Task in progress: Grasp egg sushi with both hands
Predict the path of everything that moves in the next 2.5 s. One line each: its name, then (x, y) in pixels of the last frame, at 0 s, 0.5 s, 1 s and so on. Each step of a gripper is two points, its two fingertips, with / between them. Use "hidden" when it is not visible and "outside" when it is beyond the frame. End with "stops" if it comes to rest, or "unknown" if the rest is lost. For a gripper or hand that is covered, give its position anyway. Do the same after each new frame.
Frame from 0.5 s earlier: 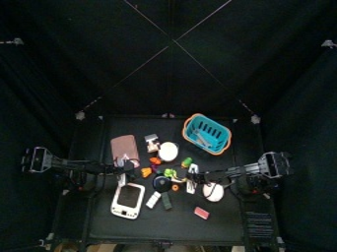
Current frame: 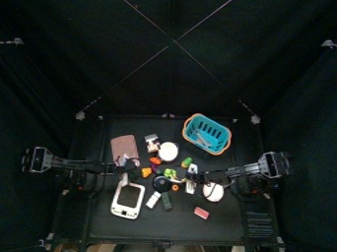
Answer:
egg sushi: (175, 180) (171, 180) (168, 180) stops
left gripper: (140, 176)/(139, 174) (148, 180)/(148, 165) (157, 183)/(157, 168) (160, 184)/(160, 170) (162, 185)/(163, 172) (165, 187)/(166, 174)
right gripper: (175, 183)/(176, 177) (171, 183)/(171, 178) (168, 183)/(168, 178) stops

